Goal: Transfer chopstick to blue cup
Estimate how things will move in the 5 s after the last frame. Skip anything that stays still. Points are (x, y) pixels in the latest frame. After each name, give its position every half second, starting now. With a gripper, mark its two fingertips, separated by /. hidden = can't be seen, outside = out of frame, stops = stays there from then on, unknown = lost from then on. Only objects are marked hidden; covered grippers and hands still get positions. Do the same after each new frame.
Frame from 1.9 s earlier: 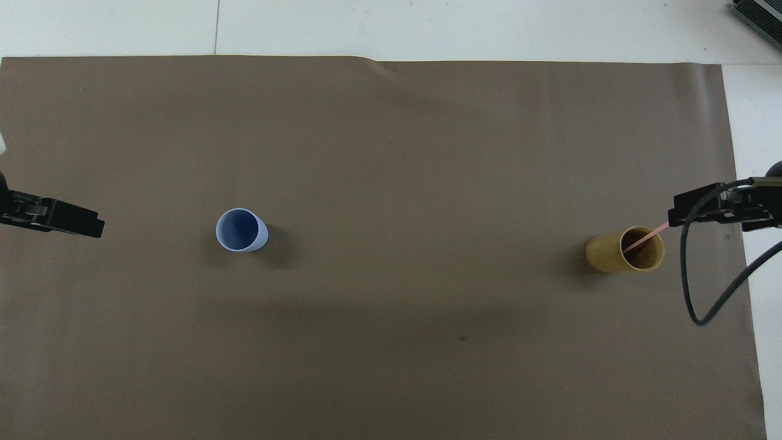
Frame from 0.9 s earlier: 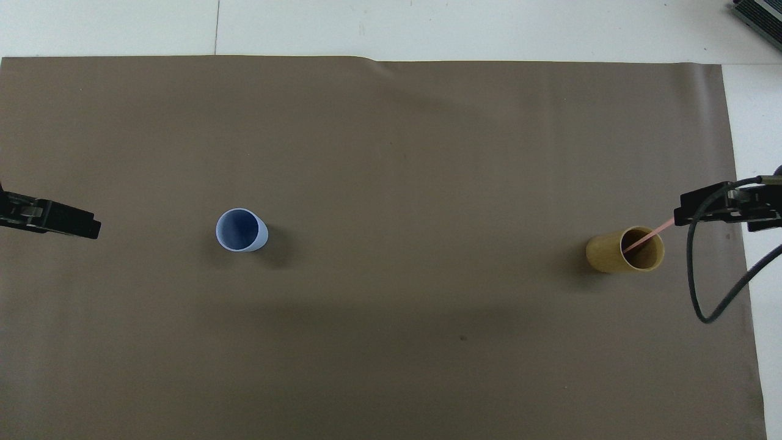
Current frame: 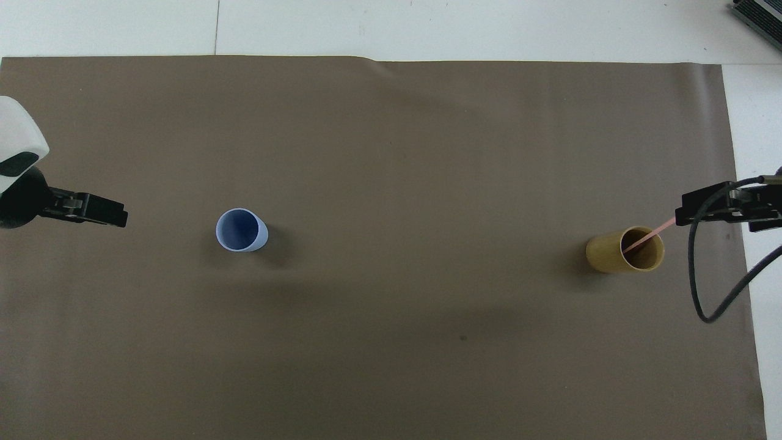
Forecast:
blue cup: (242, 230) (242, 230) (242, 230) (242, 230) (243, 225) (273, 216) (356, 238) (376, 232) stops
robot's left gripper: (117, 217)/(55, 211) (185, 215)/(130, 214) (221, 213)/(173, 217) (237, 227)/(193, 231) (222, 229)/(218, 229) (246, 213)/(243, 213) (344, 240)/(341, 241) (355, 229)/(353, 229) (362, 227)/(360, 227) (368, 228)/(355, 228) (352, 202)/(304, 204)
robot's right gripper: (751, 222)/(682, 217) (752, 222)/(682, 217) (753, 222)/(683, 217) (753, 223)/(683, 217) (753, 223)/(683, 217) (753, 223)/(684, 217) (753, 223)/(684, 217) (753, 223)/(684, 217) (764, 203)/(697, 202) (771, 207)/(713, 209) (724, 199)/(680, 199)

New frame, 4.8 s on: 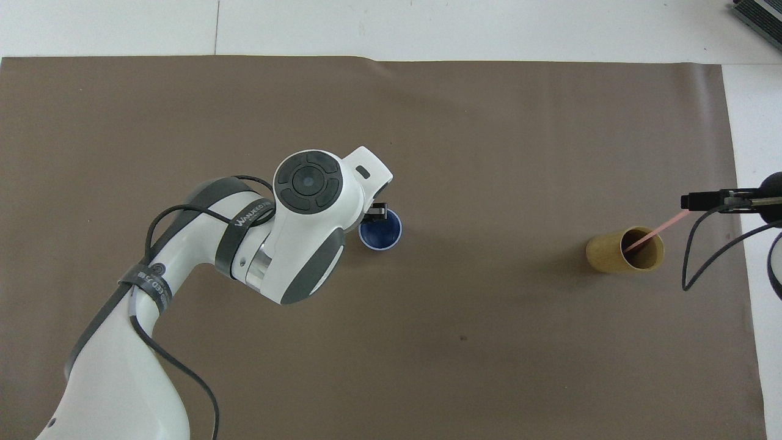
pink chopstick: (651, 235) (651, 235) (651, 235) (651, 235) (656, 228) (674, 216) (689, 208) (687, 215) (636, 235) (530, 246) (479, 249)
robot's left gripper: (370, 216)/(333, 216) (297, 191)/(245, 191) (188, 189)/(132, 180) (121, 192)/(59, 181) (86, 201)/(16, 189) (80, 208)/(10, 196) (92, 216)/(24, 203) (90, 221)/(22, 208) stops
robot's right gripper: (736, 200)/(686, 201) (711, 203)/(686, 203) (698, 207)/(685, 207) (689, 210)/(684, 210) (698, 199)/(693, 198) (731, 181)/(725, 180) (751, 173)/(745, 173) (745, 177)/(738, 178) (683, 200)/(676, 200) (570, 214)/(563, 212) (520, 220)/(513, 218)

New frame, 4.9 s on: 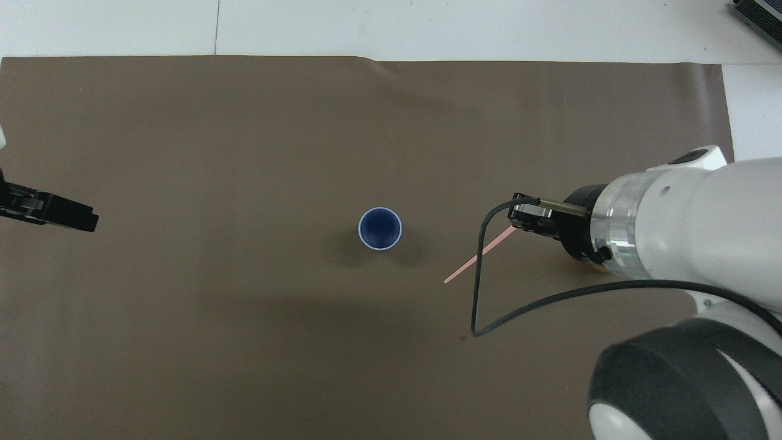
pink chopstick: (483, 252) (443, 227) (413, 214) (400, 214) (395, 216) stops
robot's right gripper: (526, 222)/(519, 220) (469, 197)/(463, 195) (440, 180)/(434, 179) (436, 182)/(430, 180) (433, 184)/(427, 182) (441, 185)/(420, 181) (513, 192)/(478, 184) (616, 211)/(553, 196) (698, 220)/(629, 212) (727, 232)/(655, 222) (737, 226)/(665, 215)

